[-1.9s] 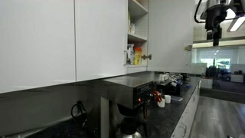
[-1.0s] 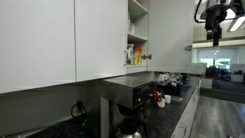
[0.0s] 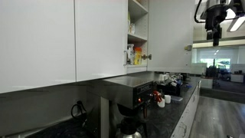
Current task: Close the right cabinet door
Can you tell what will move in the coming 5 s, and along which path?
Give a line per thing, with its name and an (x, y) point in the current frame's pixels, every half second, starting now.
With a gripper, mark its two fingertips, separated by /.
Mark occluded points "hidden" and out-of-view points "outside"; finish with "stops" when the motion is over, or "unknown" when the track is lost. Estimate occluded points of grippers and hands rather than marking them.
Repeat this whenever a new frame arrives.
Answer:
gripper: (214, 46)/(209, 40) (214, 46)/(209, 40) (214, 46)/(208, 41) (211, 46)/(206, 42) (208, 42)/(203, 40) (203, 39)/(197, 37) (203, 39)/(197, 37) (203, 41)/(197, 40) (205, 38)/(198, 36) (204, 35)/(197, 33) (202, 35)/(197, 32)

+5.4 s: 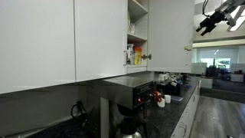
gripper: (202, 35)/(197, 32) (199, 36)/(195, 32) (198, 36)/(195, 32) (198, 37)/(195, 33) (198, 36)/(194, 32) (196, 38)/(192, 34) (193, 39)/(191, 35) (193, 39)/(192, 35) (191, 40)/(191, 35) (190, 39)/(191, 33) (189, 37)/(192, 32)

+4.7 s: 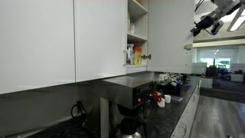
white cabinet door with lock: (171, 34) (170, 35) (169, 35) (168, 35) (166, 35) (164, 35) stops
gripper: (189, 38)/(191, 33) (190, 37)/(193, 31) (189, 37)/(192, 31) (185, 39)/(188, 34) (182, 40)/(185, 35) (180, 39)/(184, 34) (175, 40)/(180, 35) (171, 43)/(175, 38) (173, 41)/(177, 37) (174, 40)/(178, 38) (181, 39)/(184, 40)

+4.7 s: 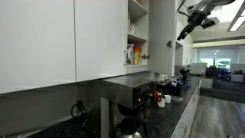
white cabinet door with lock: (162, 35) (162, 35) (162, 35) (161, 35) (160, 35) (158, 35) (155, 35) (153, 35) (149, 35) (145, 35) (144, 35)
gripper: (178, 40)/(182, 39) (182, 39)/(185, 40) (177, 39)/(179, 39) (174, 39)/(176, 38) (171, 40)/(173, 38) (166, 44)/(167, 43) (161, 48)/(160, 48) (157, 48)/(155, 48) (153, 46)/(151, 46) (150, 48)/(148, 48) (164, 48)/(163, 49)

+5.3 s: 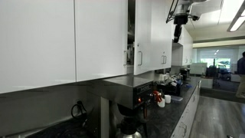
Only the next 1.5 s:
gripper: (177, 42)/(176, 43) (199, 33)/(197, 32) (207, 32)/(204, 28) (207, 32)/(204, 28)

